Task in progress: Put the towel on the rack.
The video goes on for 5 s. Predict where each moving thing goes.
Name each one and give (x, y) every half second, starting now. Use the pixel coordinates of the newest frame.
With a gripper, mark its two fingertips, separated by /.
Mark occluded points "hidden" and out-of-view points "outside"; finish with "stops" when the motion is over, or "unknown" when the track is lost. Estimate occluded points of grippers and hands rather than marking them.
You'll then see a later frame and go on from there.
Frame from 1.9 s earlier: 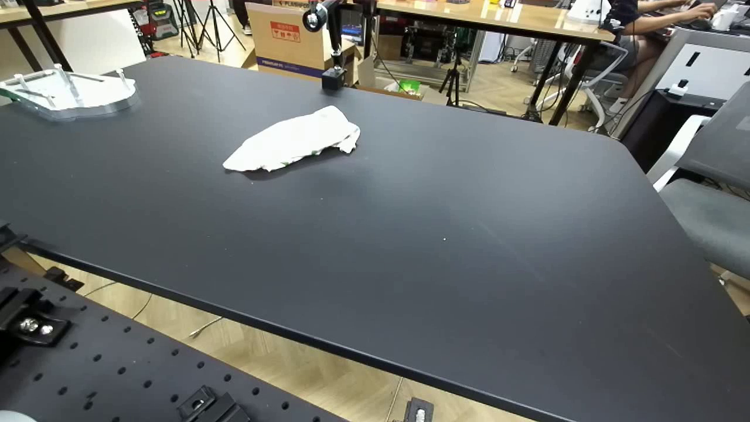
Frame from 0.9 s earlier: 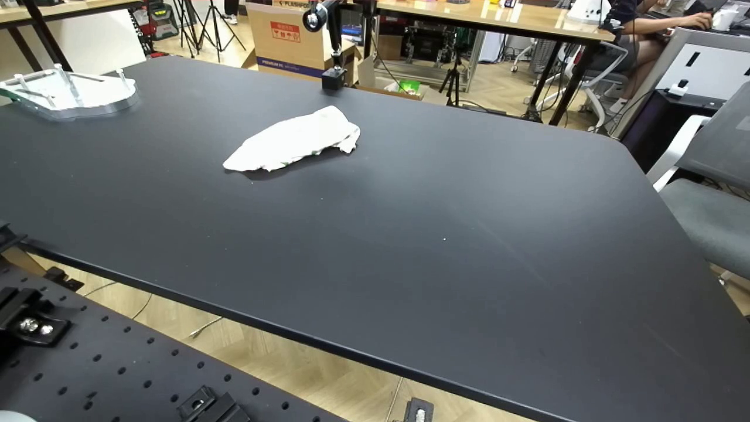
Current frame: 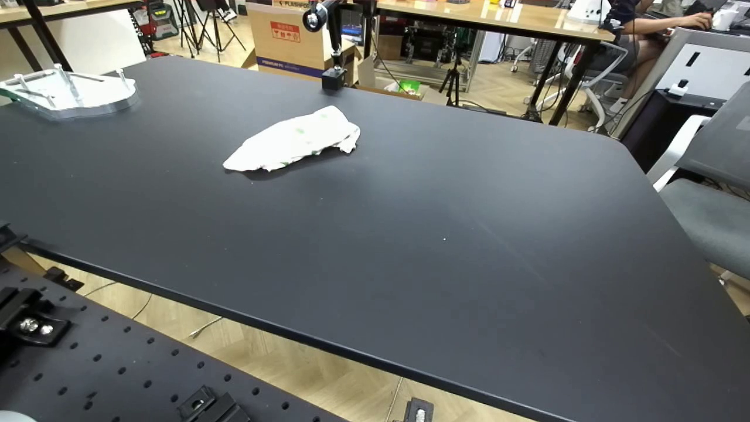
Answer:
gripper: outside/(211, 8) (258, 53)/(213, 51) (260, 47)/(215, 46) (290, 76)/(248, 67) (302, 103)/(260, 92) (322, 115)/(279, 108) (322, 131)/(281, 125) (318, 140)/(281, 132) (296, 150)/(279, 145) (283, 140)/(282, 140) (268, 93)/(267, 93)

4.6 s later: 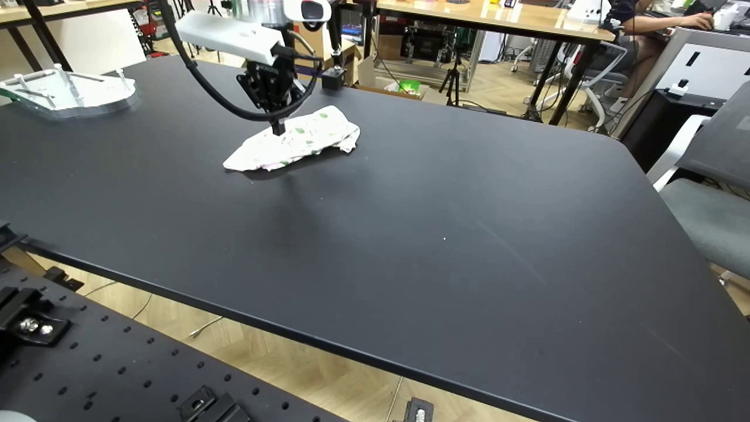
white patterned towel: (292, 140) (292, 140) (292, 140) (292, 140) (292, 140) (292, 140) (290, 139) (288, 139) (286, 138) (283, 91) (280, 44)
gripper: (281, 134)/(280, 134) (265, 79)/(265, 79) (299, 60)/(276, 62) (310, 91)/(273, 92) (315, 100)/(275, 100) (318, 124)/(278, 123) (306, 129)/(271, 127) (292, 132)/(278, 131) (276, 131)/(275, 131) (255, 98)/(254, 98) (273, 2)/(272, 2)

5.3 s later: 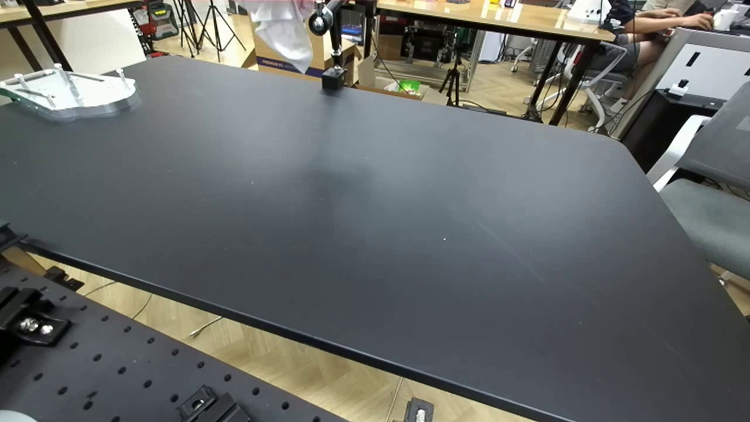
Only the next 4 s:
white patterned towel: (279, 19) (306, 2) (335, 1) (325, 5) (318, 6) (313, 7) (315, 12) stops

